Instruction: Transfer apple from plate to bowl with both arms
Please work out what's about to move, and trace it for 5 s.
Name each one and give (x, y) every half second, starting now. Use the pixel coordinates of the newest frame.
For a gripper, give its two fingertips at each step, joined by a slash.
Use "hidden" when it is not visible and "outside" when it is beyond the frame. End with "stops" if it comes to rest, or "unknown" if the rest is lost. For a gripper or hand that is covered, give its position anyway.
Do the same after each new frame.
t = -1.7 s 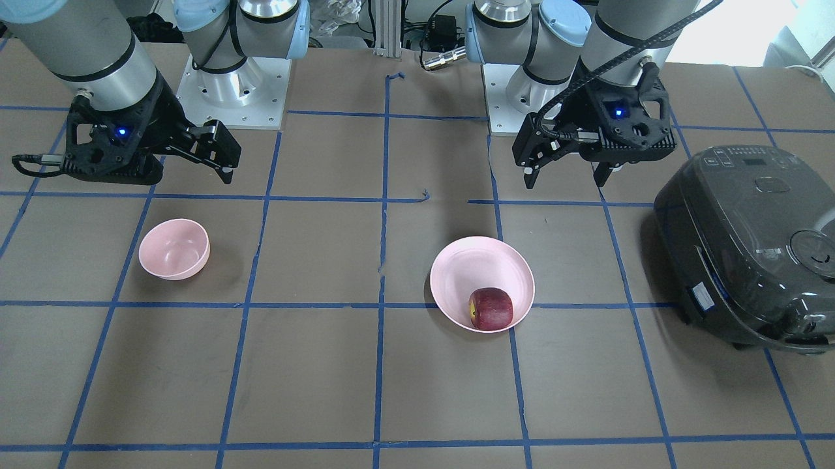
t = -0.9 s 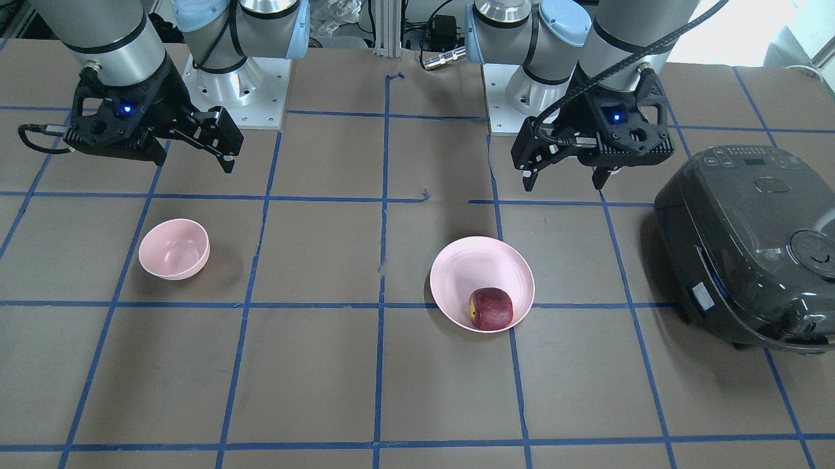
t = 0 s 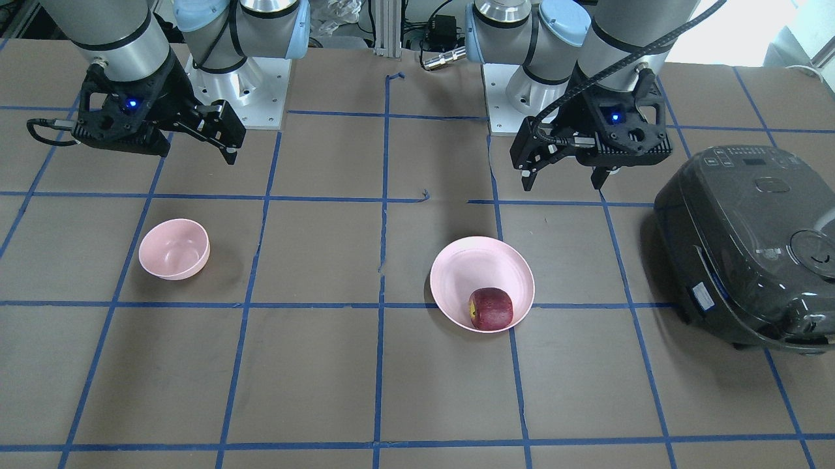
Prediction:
small pink bowl: (174, 249) (174, 249) (174, 249) (174, 249) (174, 249) (174, 249) (174, 249) (182, 247) (201, 244) (220, 240) (271, 239)
robot's left gripper: (592, 184)/(529, 186) (592, 183)/(529, 185) (591, 182)/(528, 184) (594, 182)/(531, 184) (596, 185)/(533, 188) (582, 205)/(521, 207) (555, 260)/(501, 263) (533, 287)/(484, 288) (520, 299)/(473, 301) (510, 307)/(466, 308) (510, 312)/(475, 313)
robot's right gripper: (232, 159)/(171, 153) (232, 159)/(171, 153) (227, 160)/(166, 153) (203, 169)/(140, 164) (154, 198)/(97, 196) (150, 222)/(101, 222) (154, 240)/(110, 239) (159, 242)/(119, 241) (159, 237)/(142, 237) (168, 231)/(167, 231) (257, 236)/(255, 235)

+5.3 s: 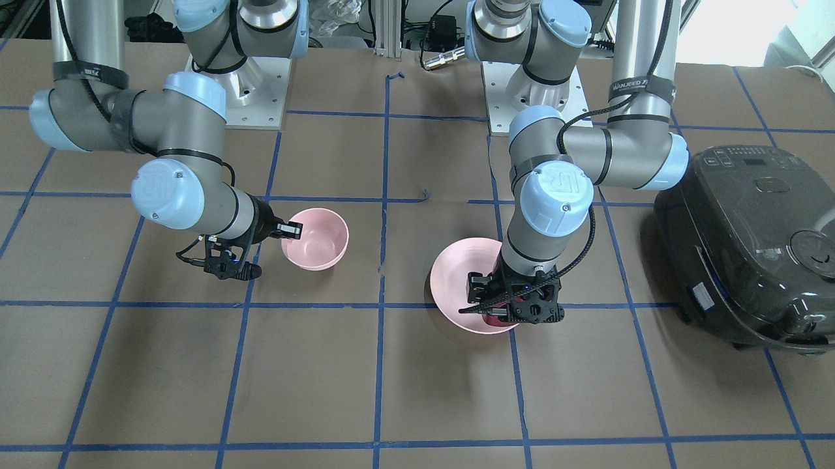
red apple: (493, 309) (504, 302) (515, 296) (500, 289) (485, 282) (445, 269) (395, 254) (345, 238) (336, 238) (333, 241) (330, 244)
robot's left gripper: (520, 307)/(483, 308) (530, 300)/(492, 301) (535, 293)/(495, 294) (538, 286)/(497, 287) (515, 281)/(474, 282) (429, 251)/(389, 253) (380, 230)/(342, 232) (359, 235)/(322, 238) (353, 234)/(316, 237) (357, 230)/(309, 233) (407, 242)/(354, 241)
robot's right gripper: (289, 233)/(288, 232) (296, 236)/(294, 235) (301, 234)/(300, 233) (307, 236)/(287, 233) (268, 224)/(218, 214) (226, 194)/(166, 182) (217, 187)/(156, 173) (218, 181)/(157, 168) stops

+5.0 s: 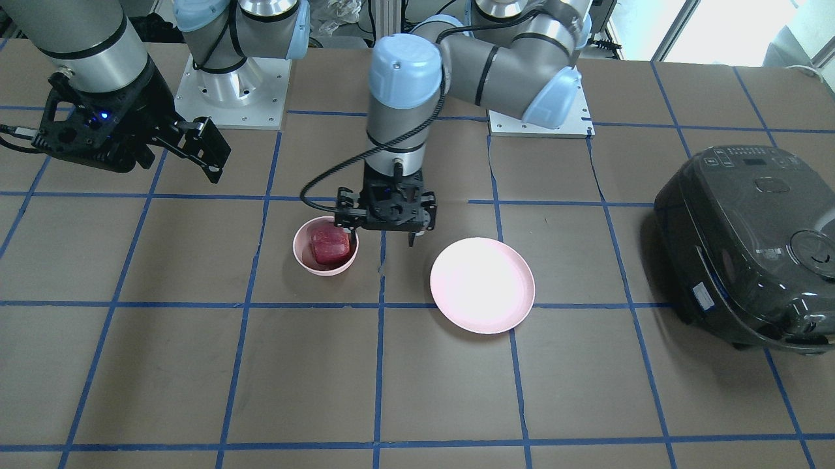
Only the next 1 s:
robot's left gripper: (407, 242)/(354, 241) (533, 229)/(476, 229) (593, 183)/(531, 183)

